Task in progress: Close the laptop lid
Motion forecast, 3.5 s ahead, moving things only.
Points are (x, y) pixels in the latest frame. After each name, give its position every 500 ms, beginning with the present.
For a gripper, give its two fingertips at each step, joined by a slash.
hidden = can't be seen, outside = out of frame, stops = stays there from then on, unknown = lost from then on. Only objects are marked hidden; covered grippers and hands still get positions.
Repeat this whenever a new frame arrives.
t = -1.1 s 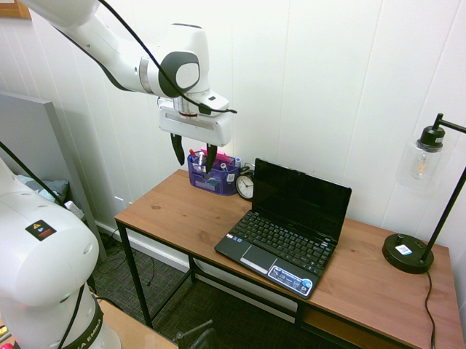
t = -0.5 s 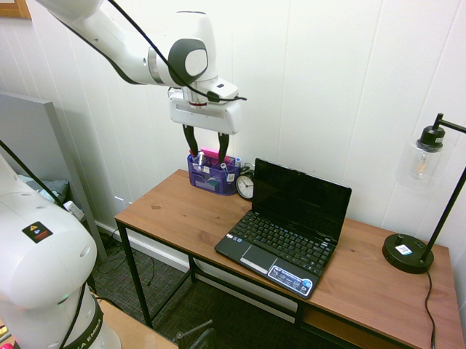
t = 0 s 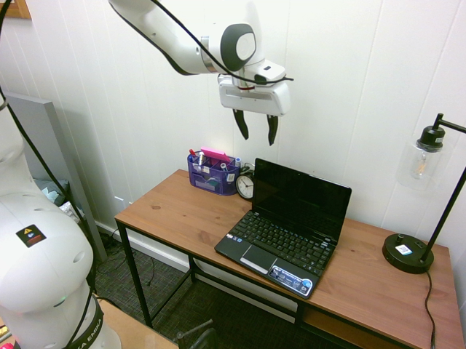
black laptop lid: (299, 199) (299, 199) (299, 199) (299, 199) (294, 208) (288, 220) (281, 231) (279, 241)
gripper: (271, 143)/(249, 137) (300, 153)/(281, 146) (307, 162)/(297, 158) (297, 167)/(295, 167) (294, 178)/(294, 178) (282, 193)/(282, 193) (267, 218)/(267, 218) (256, 233)/(256, 233)

